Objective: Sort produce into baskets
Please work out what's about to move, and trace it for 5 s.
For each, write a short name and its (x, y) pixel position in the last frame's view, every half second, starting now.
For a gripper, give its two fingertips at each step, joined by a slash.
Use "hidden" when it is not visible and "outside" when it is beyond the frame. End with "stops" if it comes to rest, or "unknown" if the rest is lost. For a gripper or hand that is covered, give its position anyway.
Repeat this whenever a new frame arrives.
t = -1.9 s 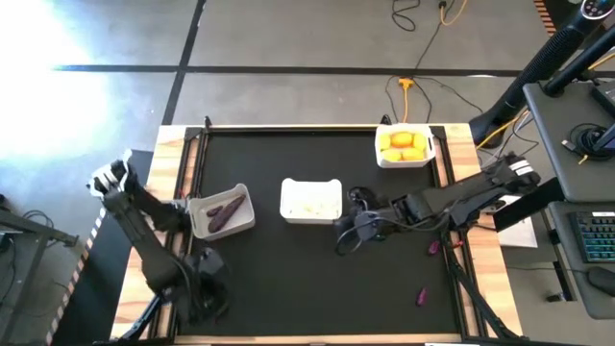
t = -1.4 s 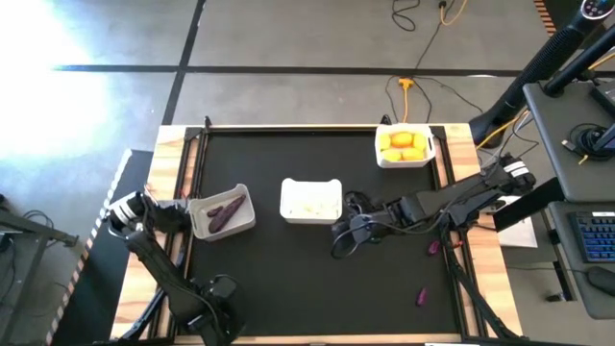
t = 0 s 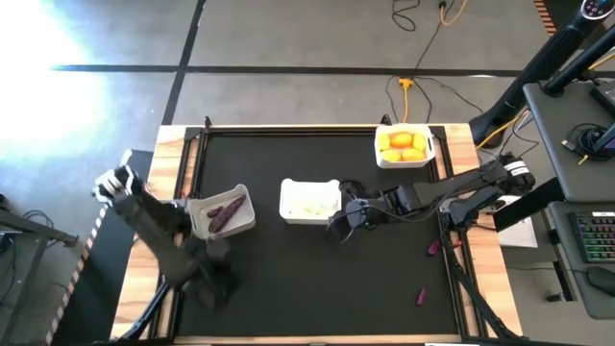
small purple eggplant: (421, 297) (421, 297) (421, 297) hidden hidden hidden hidden (312, 260) stops
left gripper: (221, 284)/(211, 291) (233, 212)/(230, 221) (227, 203)/(225, 213) (227, 199)/(224, 212) (232, 201)/(227, 218) (240, 216)/(231, 233) (246, 238)/(233, 257) (251, 261)/(235, 281) (256, 276)/(237, 296) (261, 285)/(241, 306) (262, 289)/(242, 310)
right gripper: (342, 205)/(344, 216) (345, 211)/(350, 227) (372, 250)/(382, 267) (402, 284)/(417, 300) (409, 288)/(422, 301) (400, 283)/(409, 294) (378, 270)/(386, 285) (356, 257)/(363, 277) (371, 248)/(376, 270) (410, 243)/(414, 264) (431, 241)/(434, 260)

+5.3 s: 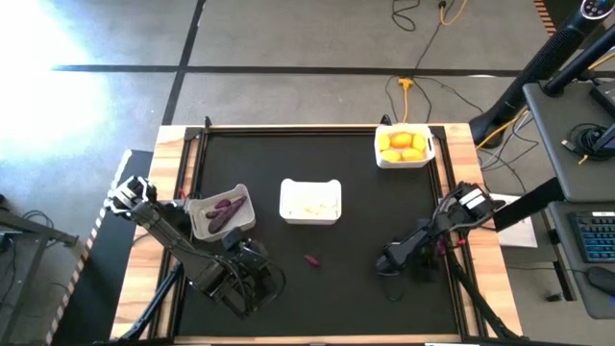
small purple eggplant: (441, 247) (441, 249) hidden hidden hidden hidden (307, 279) (310, 278) hidden hidden hidden
left gripper: (261, 288)/(241, 310) (260, 288)/(241, 310) (260, 288)/(241, 310) (253, 291)/(233, 312) (272, 286)/(256, 308) (298, 274)/(290, 299) (307, 270)/(301, 288) (310, 273)/(307, 284) (277, 246)/(273, 256) (244, 220)/(239, 229) (243, 210)/(237, 226)
right gripper: (435, 241)/(438, 257) (437, 244)/(439, 255) (374, 263)/(377, 274) (313, 270)/(316, 281) (307, 273)/(311, 283) (305, 271)/(310, 285) (313, 268)/(321, 289) (342, 260)/(353, 284) stops

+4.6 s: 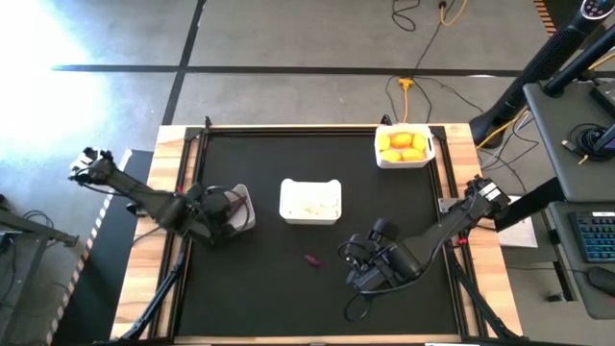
small purple eggplant: (312, 260) (312, 260) (312, 260) (312, 260) hidden hidden hidden hidden (242, 209) stops
left gripper: (237, 214)/(233, 224) (245, 215)/(239, 231) (257, 237)/(245, 256) (303, 253)/(295, 274) (314, 255)/(309, 269) (282, 234)/(278, 244) (240, 204)/(236, 215) (242, 203)/(236, 219) (243, 202)/(235, 222) (236, 187)/(235, 201) (229, 172)/(234, 181)
right gripper: (343, 257)/(356, 282) (342, 256)/(354, 281) (340, 256)/(353, 281) (341, 257)/(353, 282) (339, 254)/(351, 279) (334, 246)/(345, 272) (329, 239)/(337, 265) (324, 236)/(332, 262) (320, 234)/(328, 259) (333, 222)/(340, 245) (346, 210)/(353, 230)

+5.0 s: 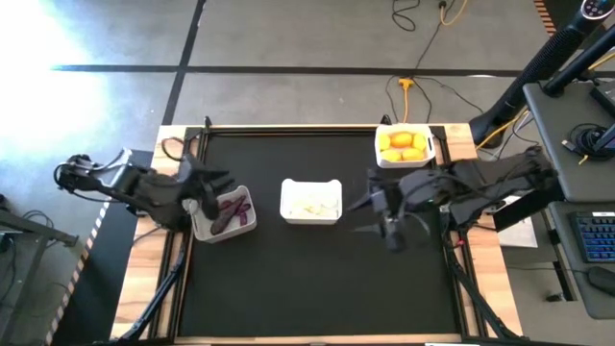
left gripper: (229, 172)/(234, 181) (213, 161)/(215, 169) (221, 176)/(220, 185) (237, 195)/(234, 204) (239, 200)/(236, 209) stops
right gripper: (346, 210)/(353, 230) (372, 194)/(377, 211) (391, 191)/(397, 205) (392, 191)/(393, 205) (388, 195)/(389, 209) stops

